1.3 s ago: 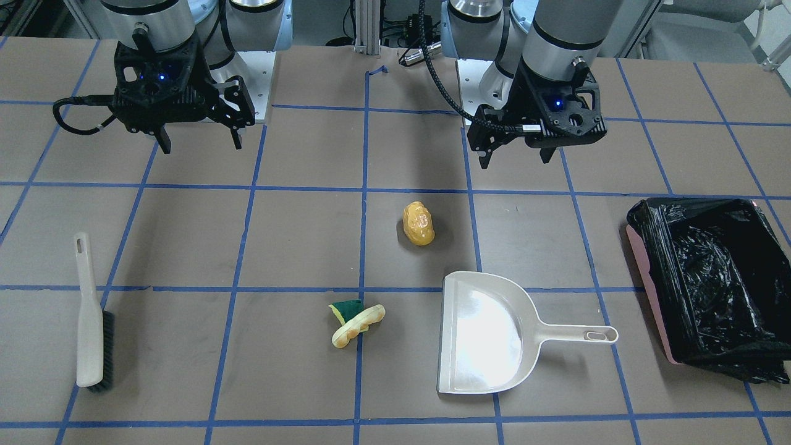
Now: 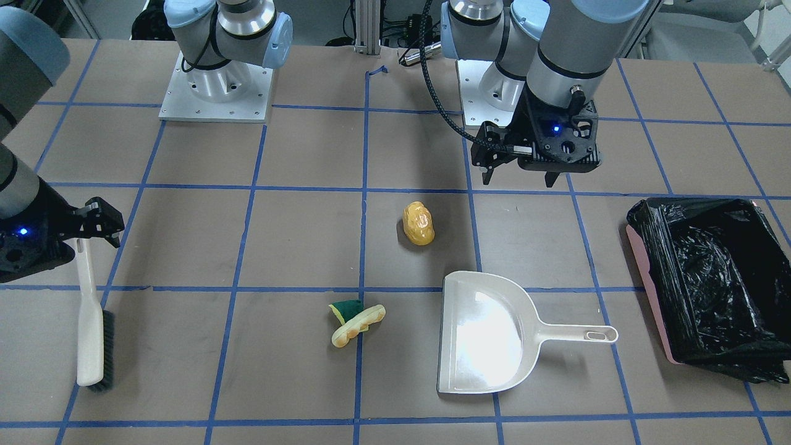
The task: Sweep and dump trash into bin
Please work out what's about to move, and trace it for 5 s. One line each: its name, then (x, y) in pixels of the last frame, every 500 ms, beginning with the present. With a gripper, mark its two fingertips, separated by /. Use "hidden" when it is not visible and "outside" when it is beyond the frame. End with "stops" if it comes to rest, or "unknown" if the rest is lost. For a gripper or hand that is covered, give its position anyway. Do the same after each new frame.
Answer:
white hand brush: (91, 324) (93, 324) (95, 324) (96, 324) (146, 314) (201, 304) (255, 294) (294, 292) (333, 296) (372, 308) (427, 317)
pale yellow curved food piece: (358, 325) (358, 325) (358, 325) (358, 325) (358, 325) (358, 325) (358, 325) (358, 325) (373, 329) (408, 340) (460, 358)
green and yellow sponge: (347, 311) (347, 311) (347, 311) (347, 311) (347, 311) (347, 311) (347, 311) (347, 311) (362, 316) (396, 326) (449, 336)
robot's left gripper: (543, 184)/(486, 181) (544, 250)/(491, 225) (570, 296)/(530, 255) (584, 341)/(565, 291) (581, 355)/(570, 306) (580, 355)/(569, 308) (580, 353)/(570, 311) (575, 342)/(570, 323) (575, 340)/(571, 323) stops
robot's right gripper: (116, 244)/(54, 263) (106, 265)/(53, 285) (112, 253)/(67, 271) (90, 261)/(75, 266) (103, 258)/(87, 261) (219, 246)/(205, 245) (281, 224)/(267, 221) (320, 219)/(307, 217) (346, 231)/(334, 228) (383, 245)/(370, 244) (449, 254)/(436, 256)

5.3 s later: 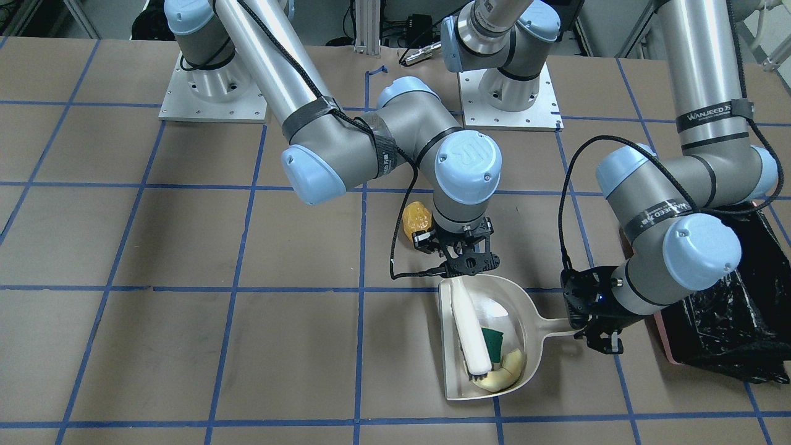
white hand brush: (468, 321) (397, 275) (351, 236) (361, 213) (365, 204) (365, 205) (365, 206) (366, 207) (366, 209) (366, 211) (390, 212)
white dustpan: (501, 335) (505, 323) (506, 303) (498, 270) (493, 252) (488, 243) stops
orange-brown potato: (418, 224) (418, 224) (418, 224) (418, 224) (418, 224) (418, 224) (418, 224) (418, 224) (418, 224) (418, 224) (444, 221)
pale yellow curved food piece: (501, 373) (502, 361) (500, 342) (490, 307) (484, 287) (480, 276) stops
green and yellow sponge: (489, 344) (413, 295) (362, 253) (368, 230) (370, 221) (370, 221) (370, 221) (370, 221) (371, 222) (374, 225) (391, 231)
robot's left gripper: (575, 335)/(571, 318) (578, 329)/(575, 312) (579, 306)/(576, 289) (568, 277)/(565, 261) (559, 249)/(557, 234) (555, 246)/(554, 231) stops
robot's right gripper: (453, 250)/(439, 252) (388, 206)/(374, 207) (350, 164)/(336, 164) (365, 147)/(352, 147) (365, 149)/(353, 148) (365, 149)/(352, 149) (365, 151)/(353, 150) (365, 151)/(353, 151) (365, 150)/(353, 150) (367, 153)/(355, 153) (392, 154)/(380, 153)

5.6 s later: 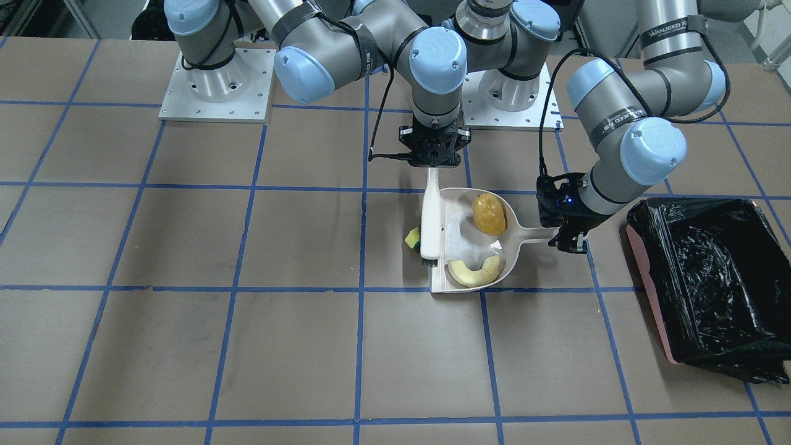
white hand brush: (431, 213) (439, 212) (446, 211) (453, 210) (365, 243) (219, 298) (124, 324) (60, 331) (76, 328) (87, 324) (90, 320)
white dustpan: (484, 240) (484, 240) (484, 240) (484, 240) (486, 240) (492, 243) (510, 249) (535, 256) (632, 241) (703, 232) (746, 227)
orange-brown potato: (489, 215) (481, 223) (473, 232) (464, 240) (463, 241) (472, 245) (494, 250) (521, 256) (630, 243) (708, 233) (747, 229)
pale yellow curved food piece: (476, 273) (476, 273) (476, 273) (476, 273) (476, 273) (484, 278) (507, 284) (537, 292) (647, 278) (727, 266) (773, 257)
green and yellow sponge: (419, 239) (425, 239) (431, 239) (437, 239) (438, 239) (445, 243) (467, 250) (494, 258) (603, 248) (681, 241) (723, 238)
robot's left gripper: (549, 243)/(548, 229) (549, 243)/(548, 229) (549, 243)/(548, 229) (550, 243)/(548, 229) (551, 244)/(550, 229) (556, 245)/(553, 231) (572, 246)/(568, 231) (633, 240)/(625, 224) (714, 212)/(702, 197) (773, 185)/(759, 172) outside
robot's right gripper: (437, 156)/(425, 155) (451, 148)/(438, 148) (470, 130)/(456, 131) (462, 142)/(448, 144) (376, 175)/(362, 174) (251, 225)/(235, 224) (110, 248)/(94, 248) (84, 263)/(69, 263) (103, 260)/(88, 260) (106, 262)/(86, 262) (114, 260)/(62, 261)

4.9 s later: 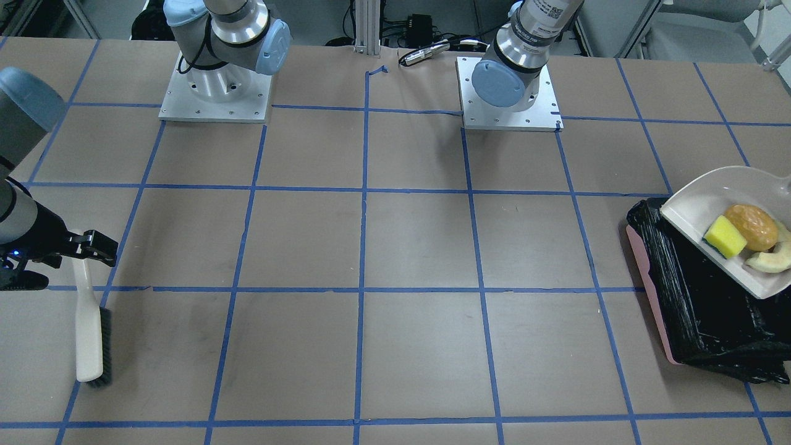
white dustpan: (744, 227) (755, 222) (766, 216) (777, 224) (773, 236) (742, 249) (686, 271) (616, 297) (547, 324) (515, 338) (512, 342)
orange-brown potato: (753, 227) (719, 238) (685, 248) hidden hidden hidden hidden hidden hidden hidden hidden
pale yellow curved food piece: (774, 257) (767, 257) (761, 256) (737, 298) (718, 335) stops
green and yellow sponge: (726, 236) (712, 245) (699, 255) (691, 258) (687, 260) hidden hidden hidden (687, 260) stops
robot's left gripper: outside outside outside outside outside outside (742, 288)/(738, 270) (646, 321)/(644, 303) (609, 349)/(608, 331) (592, 356)/(591, 338) (585, 356)/(582, 338)
robot's right gripper: (112, 262)/(64, 263) (127, 237)/(70, 238) (137, 218)/(75, 218) (142, 217)/(81, 217) stops

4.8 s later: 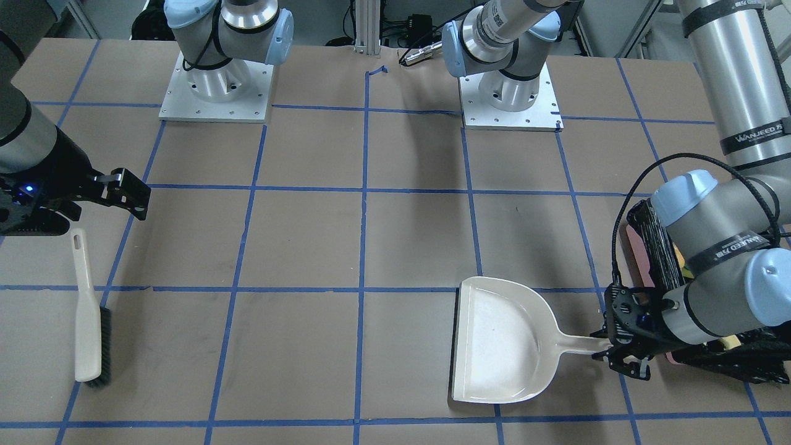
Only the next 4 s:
robot's left gripper: (590, 356)/(588, 338) (583, 357)/(580, 338) (586, 350)/(579, 307) (556, 293)/(539, 247) (549, 226)/(512, 182) (564, 182)/(511, 152) (590, 171)/(530, 159) (567, 163)/(508, 159) (564, 162)/(506, 159)
robot's right gripper: (142, 215)/(81, 215) (143, 215)/(81, 215) (142, 215)/(81, 215) (142, 215)/(80, 215) (141, 216)/(79, 216) (139, 199)/(74, 195) (165, 149)/(97, 143) (180, 148)/(112, 141) (182, 149)/(115, 143)

